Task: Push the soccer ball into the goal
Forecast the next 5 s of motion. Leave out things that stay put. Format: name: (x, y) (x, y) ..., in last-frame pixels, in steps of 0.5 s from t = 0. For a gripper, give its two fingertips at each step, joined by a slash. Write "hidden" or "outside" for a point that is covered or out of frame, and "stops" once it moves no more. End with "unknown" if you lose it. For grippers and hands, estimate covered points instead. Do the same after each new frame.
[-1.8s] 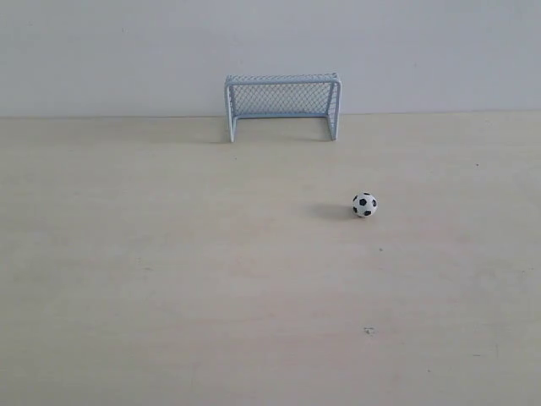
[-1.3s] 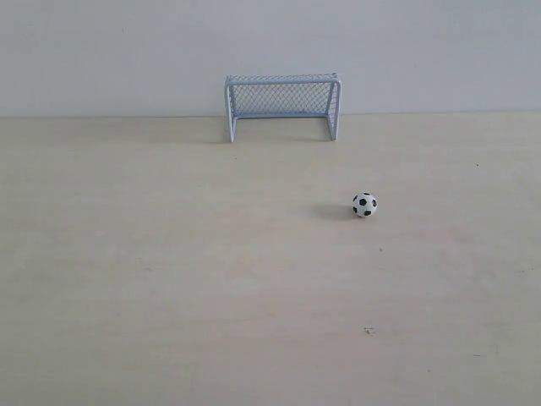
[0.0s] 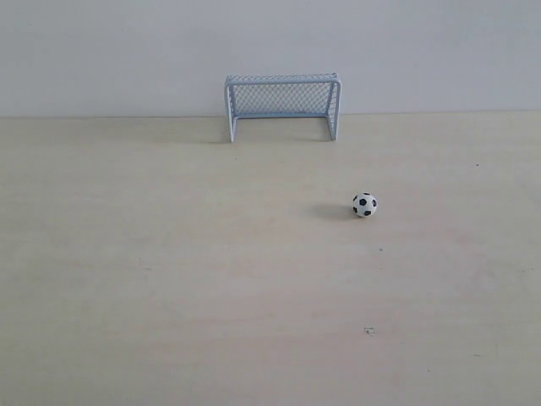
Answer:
robot's right gripper: outside outside outside outside outside outside outside outside outside outside (534, 150)/(534, 150)

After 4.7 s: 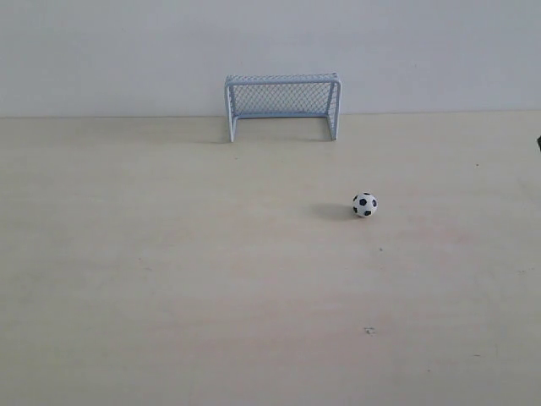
robot's right gripper: outside (520, 170)/(520, 170) (483, 225)/(483, 225) (446, 237)/(446, 237) (436, 221)/(436, 221) (429, 239)/(429, 239) (426, 241)/(426, 241) (424, 238)/(424, 238) (423, 236)/(423, 236) (407, 205)/(407, 205) (411, 215)/(411, 215)

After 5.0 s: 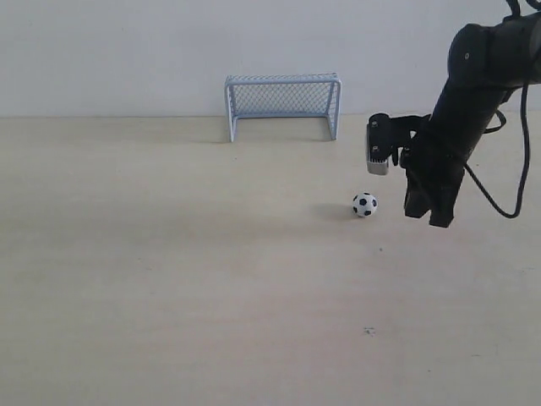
black and white soccer ball: (364, 205) (364, 205) (364, 205) (364, 205) (364, 205) (364, 205) (364, 205) (341, 187) (251, 125) (259, 158) (279, 192)
robot's right gripper: (411, 214)/(411, 214) (420, 231)/(420, 231) (411, 229)/(411, 229) (388, 223)/(388, 223) (404, 221)/(404, 221) (390, 222)/(390, 222) (392, 228)/(392, 228) (363, 209)/(363, 209) (356, 205)/(356, 205) (378, 168)/(378, 168) (389, 145)/(389, 145)

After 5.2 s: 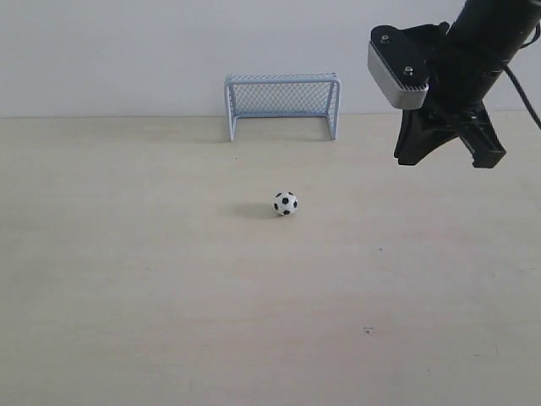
black and white soccer ball: (286, 204) (299, 257) (307, 296) hidden hidden hidden hidden hidden hidden hidden hidden
robot's right gripper: (401, 161)/(401, 161) (446, 168)/(446, 168) (526, 135)/(526, 135) outside (516, 136)/(516, 136) (497, 121)/(497, 121) (495, 136)/(495, 136) (493, 87)/(493, 87) outside outside outside

